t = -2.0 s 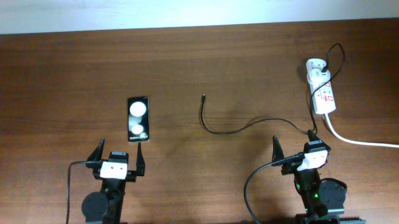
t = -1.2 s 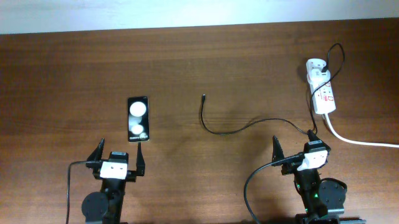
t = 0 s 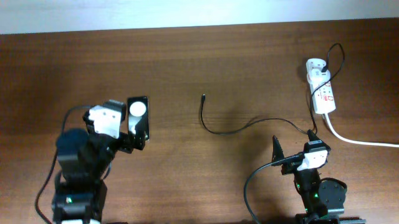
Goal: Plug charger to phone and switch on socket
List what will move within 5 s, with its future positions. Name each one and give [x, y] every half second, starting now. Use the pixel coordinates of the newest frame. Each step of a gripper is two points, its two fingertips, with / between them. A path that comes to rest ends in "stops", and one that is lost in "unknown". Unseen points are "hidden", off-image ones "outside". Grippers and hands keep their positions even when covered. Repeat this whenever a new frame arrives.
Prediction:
black flip phone: [138, 119] [138, 119] [138, 119] [138, 119] [138, 118] [139, 112] [149, 96] [167, 83] [171, 93] [179, 95] [183, 93]
robot's left gripper: [112, 106]/[145, 116] [118, 97]/[148, 96] [128, 116]/[155, 115] [126, 122]/[153, 120] [129, 125]/[150, 123] [130, 121]/[150, 119] [135, 91]/[155, 88] [162, 90]/[177, 82] [167, 102]/[180, 85] [174, 106]/[183, 85] [183, 98]/[188, 73]

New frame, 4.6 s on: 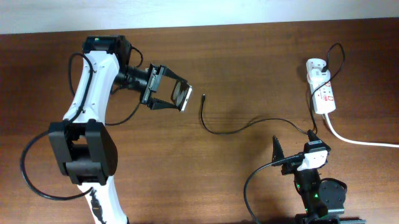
black flip phone: [182, 95] [184, 92] [185, 88] [186, 87] [186, 88] [186, 88] [185, 89] [181, 92] [167, 96] [161, 96] [172, 97]
robot's left gripper: [177, 105]/[185, 82] [183, 98]/[188, 73] [183, 98]/[188, 73] [183, 99]/[188, 74] [183, 99]/[188, 74] [183, 99]/[188, 74] [182, 101]/[187, 76] [180, 102]/[187, 78] [163, 107]/[171, 87] [159, 107]/[168, 87] [174, 108]/[183, 87]
robot's right gripper: [275, 136]/[308, 131] [275, 136]/[308, 131] [275, 136]/[308, 131] [275, 136]/[308, 131] [275, 136]/[308, 131] [275, 136]/[308, 131] [273, 130]/[305, 121] [272, 101]/[305, 96] [225, 94]/[247, 96] [175, 96]/[191, 103] [176, 96]/[185, 99]

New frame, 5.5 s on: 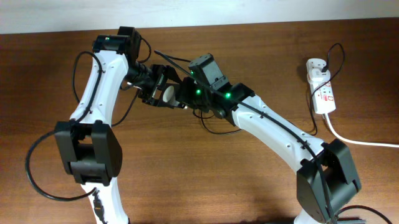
black flip phone: [175, 96] [173, 95] [190, 95] [259, 92] [264, 82] [247, 70] [234, 59] [237, 57] [233, 59] [204, 65] [149, 62]
robot's left gripper: [174, 106]/[183, 86] [172, 106]/[180, 84] [169, 109]/[181, 83] [173, 91]/[191, 70] [182, 76]/[195, 61] [190, 74]/[201, 59] [213, 58]/[221, 41] [237, 53]/[243, 43] [238, 46]/[239, 44] [208, 51]/[209, 50] [152, 49]/[152, 48]
robot's right gripper: [178, 94]/[178, 94] [176, 93]/[176, 93] [190, 94]/[190, 94] [251, 90]/[251, 90] [280, 106]/[280, 106] [245, 72]/[245, 73] [240, 64]/[240, 64] [239, 60]/[239, 60] [240, 59]/[239, 62] [235, 73]/[237, 96] [222, 144]/[239, 148]

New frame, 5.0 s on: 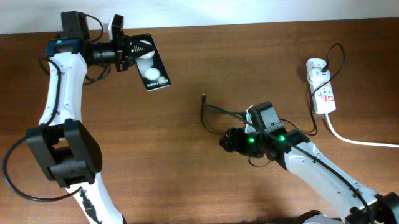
black flip phone: [149, 62] [141, 63] [128, 62] [138, 63] [149, 64] [162, 65] [169, 66] [171, 66] [181, 70] stops
black charger cable: [281, 119] [281, 119] [281, 119] [280, 118] [279, 117] [272, 116] [267, 116] stops
robot's left gripper: [153, 49]/[154, 49] [151, 51]/[151, 50] [129, 49]/[129, 48] [129, 49]/[129, 49] [138, 48]/[138, 48] [165, 49]/[165, 49] [178, 52]/[178, 51] [177, 51]/[177, 51] [189, 55]/[189, 55] [189, 55]/[189, 55] [184, 53]/[184, 53]
robot's right gripper: [221, 142]/[238, 146] [199, 97]/[208, 98] [202, 103]/[207, 104] [202, 103]/[202, 103] [211, 86]/[211, 86] [196, 116]/[196, 116] [182, 117]/[182, 117] [186, 117]/[186, 117] stops

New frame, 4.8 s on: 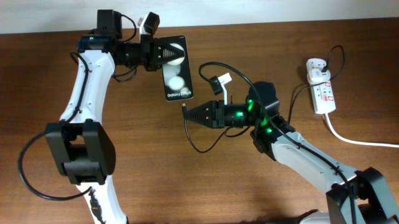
black flip phone: [176, 68] [182, 70] [186, 72] [189, 73] [178, 74] [171, 101] [171, 111] stops
black charger cable: [266, 116] [267, 115] [267, 116] [268, 116] [266, 116] [261, 121] [260, 122] stops
robot's left gripper: [183, 53]/[183, 53] [189, 55]/[189, 55] [194, 58]/[194, 58] [198, 59]/[198, 59] [184, 61]/[184, 60] [175, 95]/[175, 95] [173, 104]/[180, 100] [151, 103]/[166, 99] [103, 56]/[136, 47] stops
robot's right gripper: [186, 115]/[186, 115] [188, 113]/[188, 113] [189, 113]/[189, 113] [192, 114]/[192, 114] [194, 118]/[195, 119] [206, 128]/[214, 130] [207, 128]/[215, 130] [207, 129]/[215, 131] [285, 101]/[285, 101] [354, 79]/[355, 79] [330, 81]/[330, 81]

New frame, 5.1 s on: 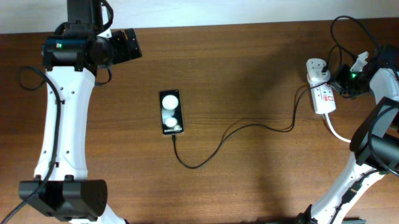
robot's left gripper: [103, 57]/[136, 47] [103, 57]/[136, 47] [103, 57]/[136, 47] [103, 57]/[136, 47] [103, 57]/[136, 47] [103, 57]/[135, 47] [103, 57]/[135, 47] [104, 80]/[137, 70] [101, 160]/[133, 151] [86, 144]/[120, 138] [87, 146]/[122, 141]
robot's right gripper: [329, 81]/[329, 81] [327, 82]/[327, 82] [325, 86]/[325, 86] [326, 92]/[330, 92] [291, 115]/[328, 111] [276, 133]/[311, 125] [271, 138]/[303, 130] stops

